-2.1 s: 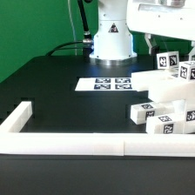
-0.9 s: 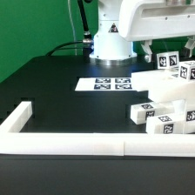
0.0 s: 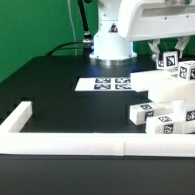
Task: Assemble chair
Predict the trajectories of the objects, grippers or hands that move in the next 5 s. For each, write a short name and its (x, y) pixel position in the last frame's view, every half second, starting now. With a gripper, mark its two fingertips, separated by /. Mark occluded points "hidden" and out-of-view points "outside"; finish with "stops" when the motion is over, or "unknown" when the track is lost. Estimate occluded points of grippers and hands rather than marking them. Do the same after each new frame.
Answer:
white tagged cube nut: (167, 61) (167, 61) (168, 61) (168, 61) hidden hidden hidden hidden hidden (193, 64) (193, 64)
white chair assembly: (177, 98) (177, 98) (178, 98) (178, 97) (180, 96) (181, 95) (183, 93) stops
gripper: (160, 59)/(173, 58) (160, 59)/(174, 58) (160, 58)/(175, 59) (163, 57)/(176, 60) (166, 57)/(177, 60) (170, 56)/(178, 60) (165, 54)/(184, 62) (160, 55)/(187, 62) (160, 55)/(187, 61) (159, 52)/(186, 59) (157, 53)/(183, 59)

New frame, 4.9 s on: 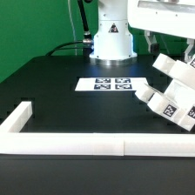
white tagged cube nut: (193, 64) (193, 64) (193, 64) (193, 63) (191, 62) (185, 61) (179, 61) (175, 61) stops
white chair assembly: (184, 92) (184, 92) (184, 92) (183, 93) (181, 93) (179, 94) (177, 95) (176, 96) stops
gripper: (157, 53)/(184, 59) (159, 52)/(187, 58) (168, 48)/outside (165, 55)/(193, 61) (161, 56)/(190, 62) (151, 61)/(179, 68) (144, 66)/(170, 74) (138, 66)/(165, 74) (134, 64)/(161, 72) (141, 52)/(169, 57) (148, 40)/(178, 43)

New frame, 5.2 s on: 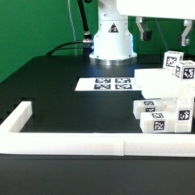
white tagged cube nut: (173, 61) (173, 61) (173, 61) (173, 61) (172, 61) (172, 61) (173, 61) (174, 61) (176, 61) (181, 61) (181, 61)
gripper: (148, 40)/(178, 44) (162, 52)/(193, 55) (164, 56)/(193, 59) (158, 56)/(189, 60) (167, 57)/(180, 59) (167, 57)/(180, 59) (170, 57)/(181, 59) (170, 58)/(178, 60) (175, 58)/(179, 60) (180, 57)/(181, 60) (179, 58)/(183, 63)

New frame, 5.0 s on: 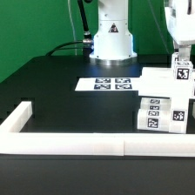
white tagged cube nut: (181, 61) (181, 61) (181, 61) (181, 61) (179, 61) (179, 61) (179, 61) (180, 61) (182, 61) (184, 61) (187, 61)
gripper: (179, 58)/(183, 63) (174, 57)/(191, 63) (168, 58)/outside (164, 59)/outside (166, 60)/(193, 61) (172, 60)/(186, 61) (173, 60)/(187, 61) (175, 60)/(187, 62) (178, 60)/(187, 62) (181, 59)/(187, 62) (186, 59)/(188, 62)

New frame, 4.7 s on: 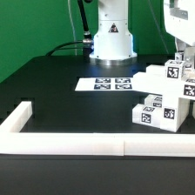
gripper: (183, 59)/(187, 62) (186, 59)/(188, 62) (181, 58)/(193, 64) (176, 59)/outside (171, 60)/outside (169, 61)/outside (175, 61)/outside (178, 61)/(192, 62) (180, 61)/(192, 62) (182, 60)/(192, 63) (186, 60)/(192, 63)

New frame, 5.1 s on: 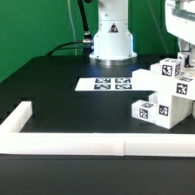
gripper: (186, 60)/(192, 63) (181, 58)/outside (176, 59)/outside (171, 59)/outside (169, 60)/outside (174, 61)/outside (178, 60)/(193, 61) (179, 60)/(193, 62) (181, 59)/(193, 62) (185, 59)/(193, 62) (185, 59)/outside

